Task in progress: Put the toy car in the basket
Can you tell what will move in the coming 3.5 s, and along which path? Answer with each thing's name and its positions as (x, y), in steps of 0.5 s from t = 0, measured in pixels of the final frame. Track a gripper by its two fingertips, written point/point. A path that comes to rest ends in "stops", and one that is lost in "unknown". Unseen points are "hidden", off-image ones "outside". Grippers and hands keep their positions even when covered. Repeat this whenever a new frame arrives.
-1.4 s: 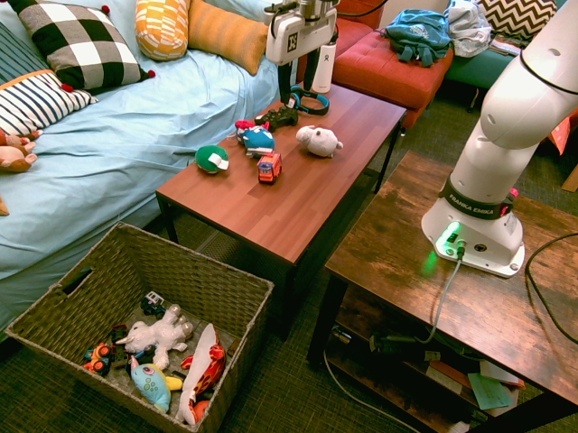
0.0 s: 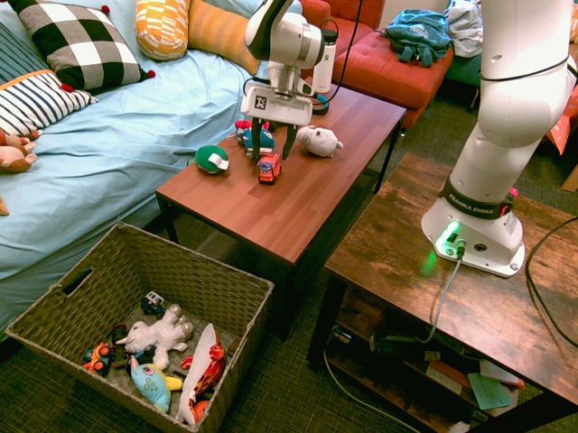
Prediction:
red toy fire truck: (269, 167) (268, 167) (267, 167) (268, 165) (260, 158) (230, 164) (216, 242) (202, 320)
robot gripper: (256, 157)/(284, 160) (254, 163)/(282, 165) (253, 168)/(281, 170) (255, 172)/(278, 173) (249, 170)/(268, 166) (213, 165)/(236, 157) (179, 181)/(207, 170) (146, 198)/(177, 183)

